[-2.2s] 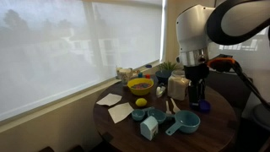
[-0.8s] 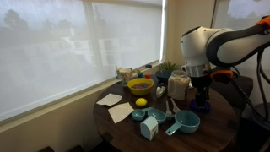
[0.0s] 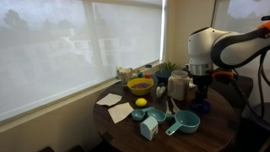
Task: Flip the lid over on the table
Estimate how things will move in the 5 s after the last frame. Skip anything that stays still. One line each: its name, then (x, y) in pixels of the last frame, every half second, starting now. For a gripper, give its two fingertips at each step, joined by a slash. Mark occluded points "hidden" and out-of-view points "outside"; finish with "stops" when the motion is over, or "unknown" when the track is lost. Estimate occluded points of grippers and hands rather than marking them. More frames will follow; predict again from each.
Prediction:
blue plastic lid: (200, 106) (200, 106) (200, 106) (204, 107) (206, 105) (207, 99) (209, 97) (217, 97) stops
gripper: (205, 98)/(201, 108) (204, 102)/(201, 110) (203, 107)/(202, 110) (203, 108)/(203, 108) (205, 105)/(204, 105) (208, 93)/(208, 93) (213, 92)/(214, 92) (226, 92)/(227, 92) (227, 94)/(227, 93) (228, 95)/(229, 94) (227, 96)/(228, 96)

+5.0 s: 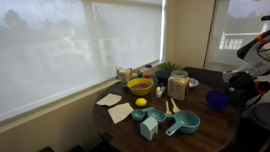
blue plastic lid: (218, 99) (213, 94) (213, 96) (213, 97) (213, 98) (213, 99) (214, 97) (215, 97) (215, 99) (214, 101) (213, 102)
gripper: (227, 96)/(228, 96) (222, 92)/(223, 91) (222, 93)/(223, 93) (222, 94)/(222, 94) (222, 94)/(222, 94) (219, 97)/(223, 90) (220, 96)/(225, 83) (222, 97)/(222, 87) (226, 97)/(226, 90) (226, 94)/(227, 94) (215, 81)/(217, 84)

